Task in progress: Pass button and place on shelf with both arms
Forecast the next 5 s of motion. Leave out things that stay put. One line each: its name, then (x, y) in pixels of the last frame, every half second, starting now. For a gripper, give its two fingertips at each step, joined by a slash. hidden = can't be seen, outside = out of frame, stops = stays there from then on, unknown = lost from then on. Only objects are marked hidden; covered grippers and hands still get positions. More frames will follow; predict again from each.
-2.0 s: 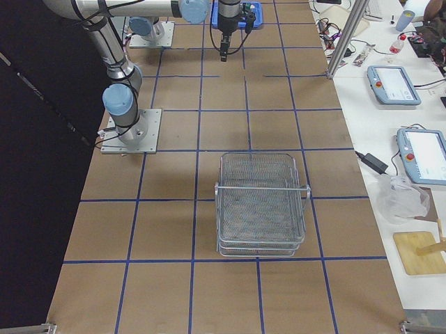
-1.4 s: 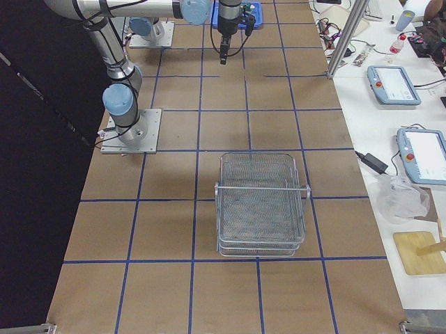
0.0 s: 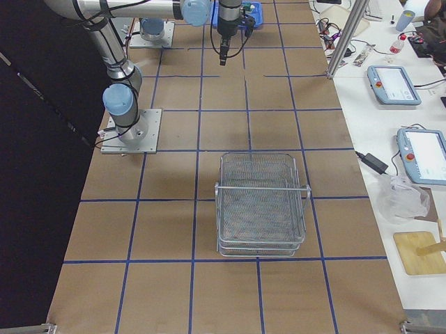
robot's left gripper: outside/(239, 6) (233, 4)/(231, 11) (234, 11)/(232, 18) (235, 13)/(233, 20) (234, 15)/(233, 20) (236, 15)/(234, 18) (245, 16)/(241, 19) (246, 16)/(240, 17) (240, 24)/(233, 24) (238, 28)/(230, 28) (235, 30)/(227, 30)
robot's right gripper: (225, 51)/(222, 65) (225, 51)/(223, 65) (226, 51)/(223, 65) (226, 51)/(223, 65) (229, 49)/(227, 63) (231, 48)/(237, 62) (232, 40)/(243, 54) (233, 42)/(247, 56) (236, 47)/(254, 56) (239, 51)/(259, 57) (237, 47)/(257, 52)

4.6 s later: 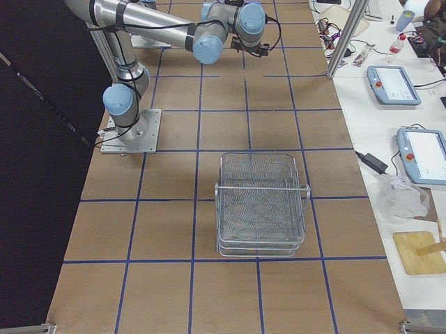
robot's right gripper: (240, 50)/(259, 55) (235, 45)/(254, 50) (228, 36)/(247, 41) (221, 33)/(241, 36) (217, 31)/(236, 33) (219, 27)/(239, 29) (218, 26)/(238, 27) (219, 25)/(236, 27) (223, 25)/(233, 27) stops

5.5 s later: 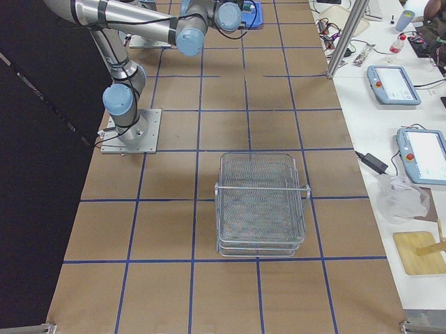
red push button: hidden hidden hidden (247, 95) (251, 117) (254, 139) (258, 161) (259, 163) (259, 165) stops
robot's left gripper: (236, 25)/(224, 26) (239, 20)/(226, 23) (244, 5)/(231, 12) outside outside outside outside outside outside outside outside
robot's right gripper: (225, 26)/(233, 27) (227, 33)/(234, 34) (238, 52)/(246, 53) (245, 97)/(253, 100) (247, 133)/(255, 137) (252, 152)/(260, 157) (253, 162)/(261, 166) (251, 163)/(262, 170) (250, 161)/(263, 170) (243, 137)/(261, 152) (244, 83)/(250, 100)

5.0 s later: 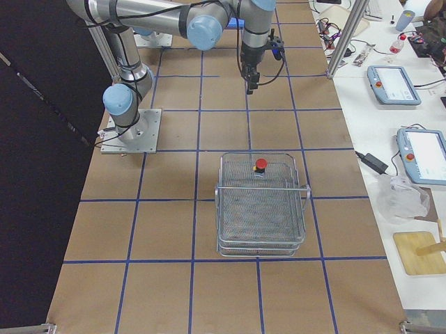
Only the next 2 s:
robot's right gripper: (244, 78)/(249, 95) (237, 47)/(237, 61) (230, 47)/(228, 60) stops

